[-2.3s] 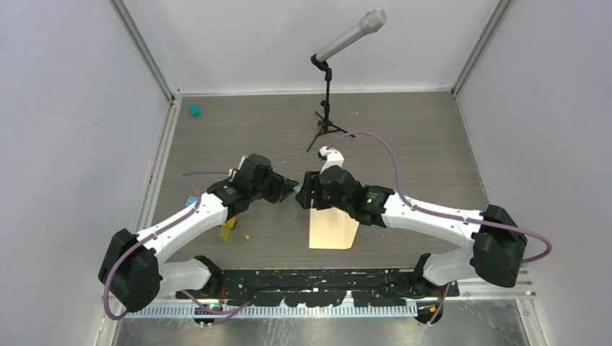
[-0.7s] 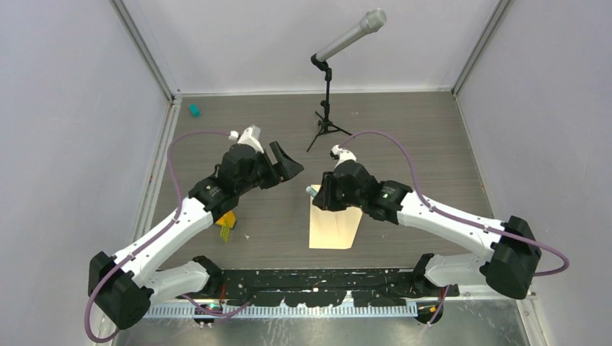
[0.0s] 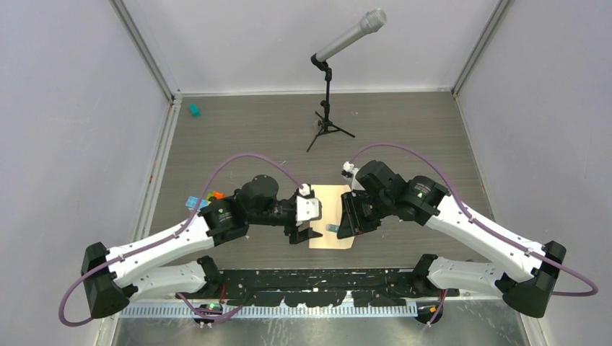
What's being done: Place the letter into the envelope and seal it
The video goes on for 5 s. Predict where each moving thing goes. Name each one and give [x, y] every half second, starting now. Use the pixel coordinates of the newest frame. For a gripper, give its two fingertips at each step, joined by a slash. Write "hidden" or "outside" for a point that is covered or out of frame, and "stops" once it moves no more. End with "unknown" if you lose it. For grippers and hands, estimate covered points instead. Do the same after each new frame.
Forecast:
green and white glue stick: [338, 229] [337, 230] [337, 230] hidden [336, 221] stops
robot's left gripper: [322, 208]/[323, 234] [337, 219]/[336, 240] [342, 228]/[340, 242] [342, 232]/[342, 236] [345, 220]/[347, 225] [344, 219]/[346, 224] [343, 218]/[345, 223] [341, 217]/[343, 222] stops
robot's right gripper: [339, 236]/[345, 235] [338, 237]/[344, 236] [338, 237]/[343, 236] [336, 236]/[349, 234] [345, 216]/[357, 214] [344, 211]/[353, 210] [342, 209]/[352, 209] [342, 207]/[351, 207] [340, 209]/[347, 208] [341, 209]/[347, 209] [344, 202]/[351, 202]

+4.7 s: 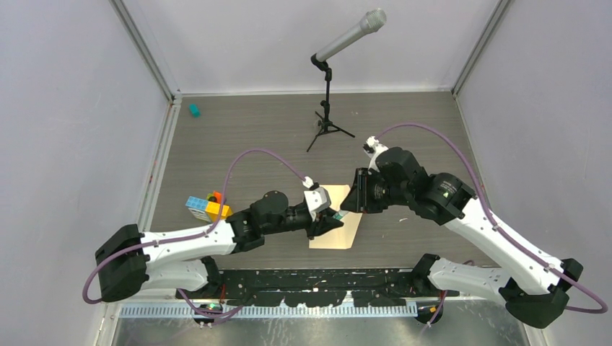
green and white glue stick: [338, 216] [327, 218] [306, 204] [298, 199] [297, 189] [296, 177] [294, 164] stops
small white glue cap: hidden [350, 198] [357, 175] [363, 171] [362, 170] hidden hidden hidden hidden hidden hidden
robot's left gripper: [341, 217]/[343, 222] [330, 217]/[332, 221] [312, 206]/[314, 210] [301, 204]/[303, 208] [306, 199]/[309, 202] [292, 173]/[296, 173] [298, 165]/[301, 162] [301, 162]/[303, 159] stops
robot's right gripper: [342, 207]/[348, 207] [349, 192]/[355, 192] [357, 173]/[363, 174] [362, 166]/[368, 168] [360, 168]/[371, 171] [363, 150]/[380, 156] [330, 166]/[344, 166] [303, 174]/[316, 169] [298, 172]/[309, 167] stops

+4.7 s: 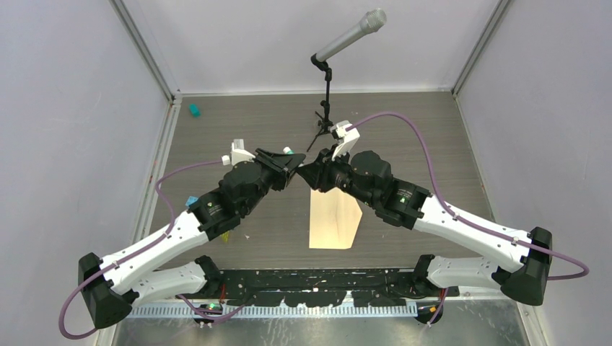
robot's left gripper: [302, 160]/[304, 156] [299, 159]/[301, 151] [295, 155]/[297, 148] [300, 158]/[302, 153] [294, 154]/[298, 151] [294, 149]/[298, 146] [293, 147]/[297, 145] [294, 141]/[296, 140] [294, 141]/[297, 140] [300, 144]/[304, 141] [301, 142]/[305, 140]
robot's right gripper: [299, 168]/[305, 166] [300, 168]/[305, 166] [299, 170]/[304, 167] [302, 173]/[307, 171] [301, 178]/[319, 169] [292, 171]/[307, 163] [293, 169]/[298, 166] [294, 165]/[296, 163] [304, 156]/[315, 153] [298, 167]/[315, 159] [302, 162]/[308, 159]

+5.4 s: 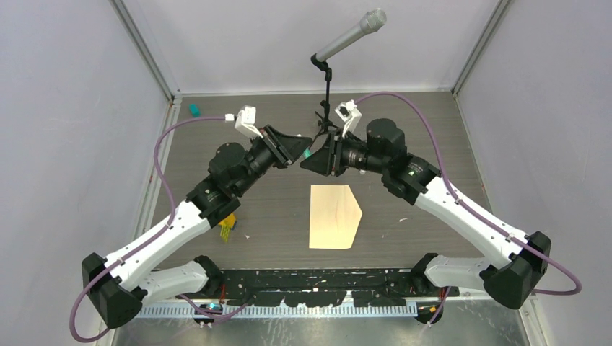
robot's right gripper: [303, 162]/[307, 160] [304, 158]/[310, 157] [301, 171]/[316, 164] [303, 170]/[313, 165] [304, 167]/[308, 165] [301, 160]/[307, 160] [298, 168]/[315, 161] [304, 165]/[314, 161] [309, 163]/[315, 161] [307, 165]/[308, 164] [307, 161]/[321, 154]

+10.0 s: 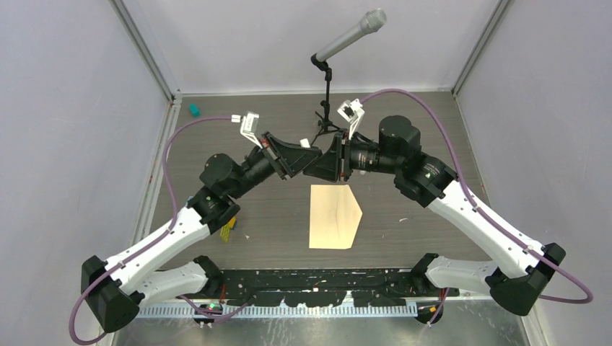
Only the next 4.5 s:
green and white glue stick: [310, 155] [307, 157] [302, 153] [300, 152] [302, 154] [311, 161] [335, 191] [346, 219] [343, 229] [341, 231]
robot's left gripper: [319, 149]/[321, 151] [315, 150]/[316, 153] [305, 138]/[308, 137] [304, 146]/[307, 144] [305, 147]/[308, 145] [297, 153]/[312, 145] [296, 158]/[315, 178] [322, 197]/[325, 225] [338, 216]/[335, 238] [343, 220]/[340, 238]
robot's right gripper: [305, 169]/[308, 166] [304, 172]/[309, 165] [302, 174]/[317, 164] [298, 168]/[314, 160] [300, 163]/[308, 159] [308, 168]/[313, 165] [339, 204]/[344, 200] [354, 236]/[358, 232] [349, 243]/[354, 239] [347, 243]/[352, 240]

